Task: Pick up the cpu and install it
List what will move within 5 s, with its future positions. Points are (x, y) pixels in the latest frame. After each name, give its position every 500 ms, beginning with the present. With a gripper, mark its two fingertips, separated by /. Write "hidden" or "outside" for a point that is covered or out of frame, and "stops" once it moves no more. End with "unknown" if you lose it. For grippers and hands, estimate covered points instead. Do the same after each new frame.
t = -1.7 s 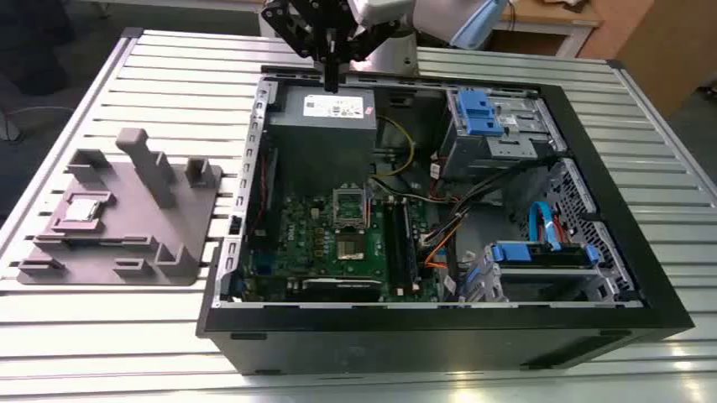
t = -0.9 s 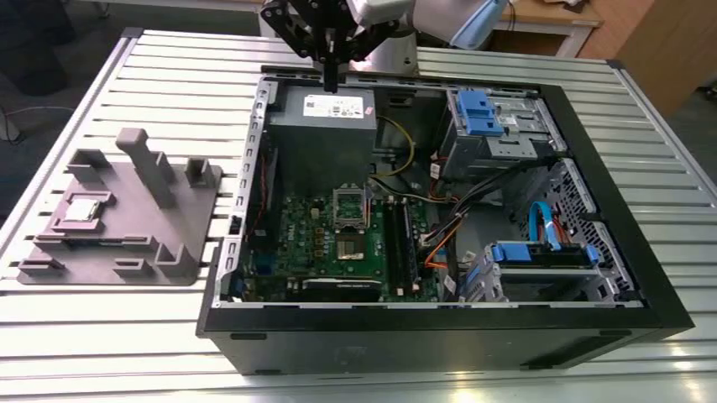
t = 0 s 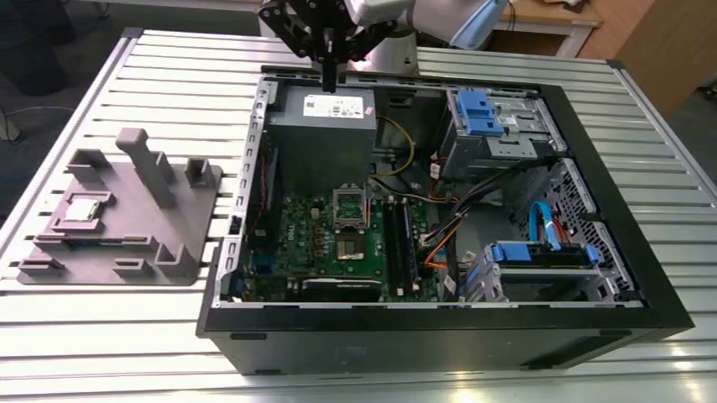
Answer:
gripper: (331, 95)/(331, 95) (328, 95)/(328, 95) (326, 95)/(326, 95) (326, 95)/(325, 95) (323, 95)/(323, 95) (319, 95)/(319, 95) (315, 95)/(314, 95) stops

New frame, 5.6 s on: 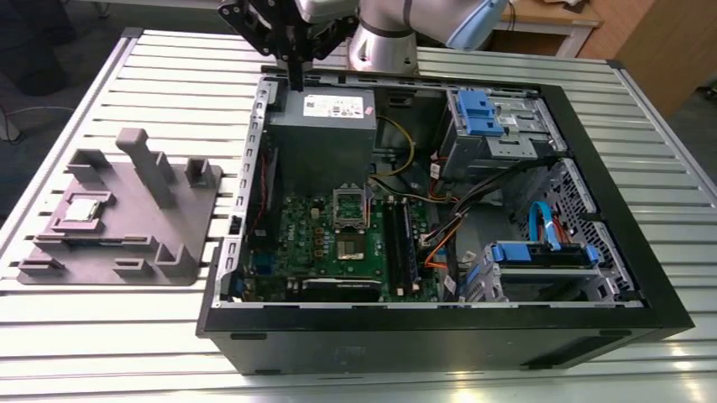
gripper: (299, 94)/(299, 94) (287, 94)/(286, 94) (281, 94)/(280, 94) (279, 94)/(279, 94) (279, 94)/(279, 94) (276, 94)/(276, 94) (269, 95)/(268, 95) (262, 96)/(261, 96) (256, 96)/(255, 96) (250, 96)/(249, 96) (245, 96)/(245, 96)

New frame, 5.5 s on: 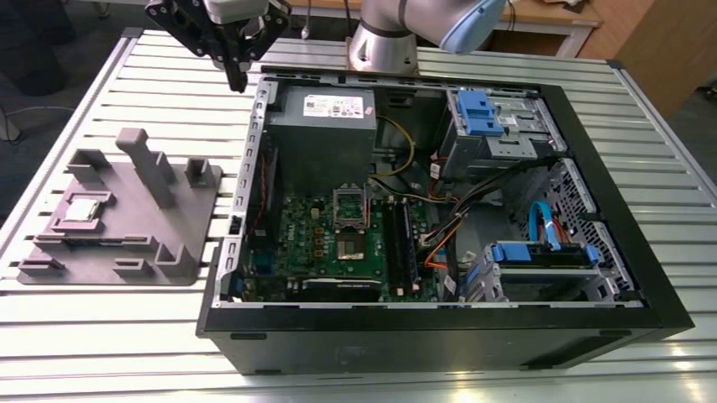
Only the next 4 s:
gripper: (241, 97)/(240, 97) (238, 97)/(237, 97) (234, 97)/(234, 97) (233, 97)/(233, 97) (231, 97)/(231, 97) (229, 97)/(228, 97) (228, 97)/(227, 97) stops

